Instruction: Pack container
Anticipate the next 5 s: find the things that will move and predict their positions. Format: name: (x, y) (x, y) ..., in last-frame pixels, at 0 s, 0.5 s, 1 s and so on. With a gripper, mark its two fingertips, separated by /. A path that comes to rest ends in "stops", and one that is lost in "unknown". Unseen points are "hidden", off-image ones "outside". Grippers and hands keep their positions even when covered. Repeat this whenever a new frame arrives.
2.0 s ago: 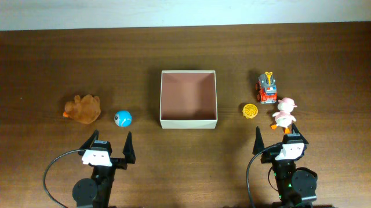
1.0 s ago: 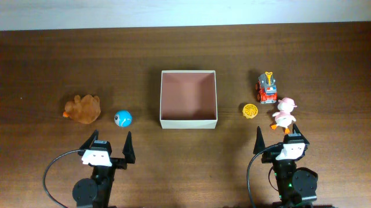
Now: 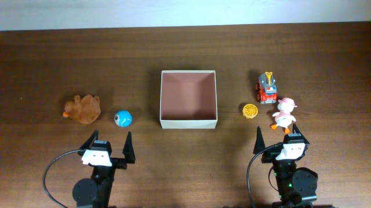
robot's right gripper: (260, 128)/(291, 125) (260, 128)/(291, 125) (252, 130)/(281, 123) (258, 107)/(290, 102) (257, 69)/(287, 68) (259, 78)/(285, 77) (255, 85)/(280, 83) (255, 89)/(277, 87) (255, 89)/(276, 86) (257, 93)/(272, 91) (260, 88)/(273, 87)

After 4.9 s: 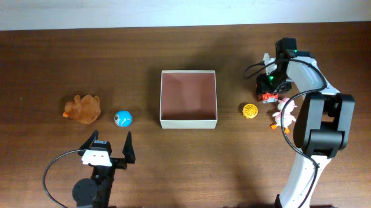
red and grey toy truck: (267, 87) (261, 66) (218, 63) (190, 74) (175, 82) (175, 85) (171, 88) stops
robot's right gripper: (259, 92)/(271, 90) (255, 70)/(267, 70) (195, 72)/(203, 69) (161, 84)/(175, 80) (166, 85)/(180, 83) (166, 89)/(179, 87) (162, 88)/(180, 86) (161, 91)/(183, 88) (160, 83)/(181, 79) (181, 81)/(189, 80) (184, 85)/(191, 84)

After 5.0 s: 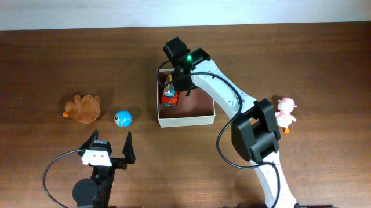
robot's right gripper: (184, 85)/(191, 84) (181, 84)/(187, 83) (176, 85)/(182, 83) (175, 86)/(180, 84) (186, 86)/(193, 84) (193, 84)/(199, 84) (196, 84)/(203, 84) (203, 83)/(209, 83) (200, 84)/(208, 83) (210, 70)/(229, 68) (253, 58)/(277, 60)

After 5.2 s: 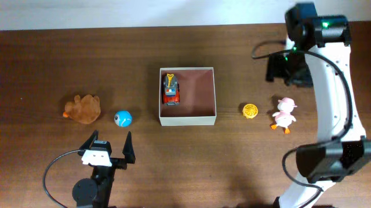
pink and white toy duck: (284, 114) (284, 114) (284, 114) (284, 114) (284, 113) (281, 89) (254, 77) (212, 83) (202, 93) (199, 96) (199, 94)
robot's right gripper: (268, 79)/(292, 82) (269, 105)/(290, 109) (274, 120)/(292, 126) (278, 116)/(289, 120) (283, 118)/(283, 118) (289, 94)/(290, 94) (231, 74)/(233, 74) (206, 83)/(207, 83) (199, 86)/(209, 83) (194, 88)/(204, 86) (185, 101)/(188, 100)

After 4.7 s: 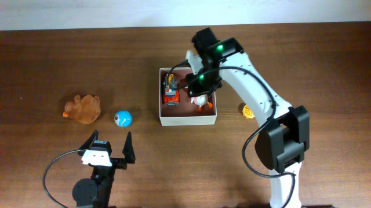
robot's right gripper: (188, 96)/(194, 94) (187, 102)/(190, 101) (186, 103)/(189, 102) (191, 100)/(193, 99) (196, 94)/(199, 93) (190, 86)/(192, 85) (207, 70)/(216, 67) (235, 71)/(246, 70) (240, 98)/(255, 97) (240, 115)/(256, 115) (240, 113)/(255, 114)

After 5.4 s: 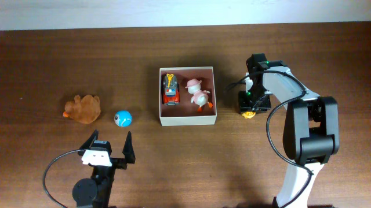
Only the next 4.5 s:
yellow spoked round toy: (249, 112) (239, 93) hidden hidden (198, 116) (203, 116) (206, 116) stops
robot's left gripper: (98, 131)/(128, 133) (98, 131)/(128, 133) (98, 131)/(128, 133) (98, 131)/(128, 133) (98, 131)/(128, 133) (98, 131)/(128, 133) (98, 131)/(128, 133) (98, 131)/(128, 133) (100, 133)/(130, 135) (86, 108)/(118, 105)
robot's right gripper: (242, 113)/(253, 113) (238, 97)/(248, 97) (197, 79)/(208, 76) (183, 87)/(192, 83) (172, 88)/(191, 81) (173, 86)/(195, 77) (218, 67)/(247, 65) (265, 60)/(293, 66) (264, 63)/(293, 69) (264, 58)/(292, 65)

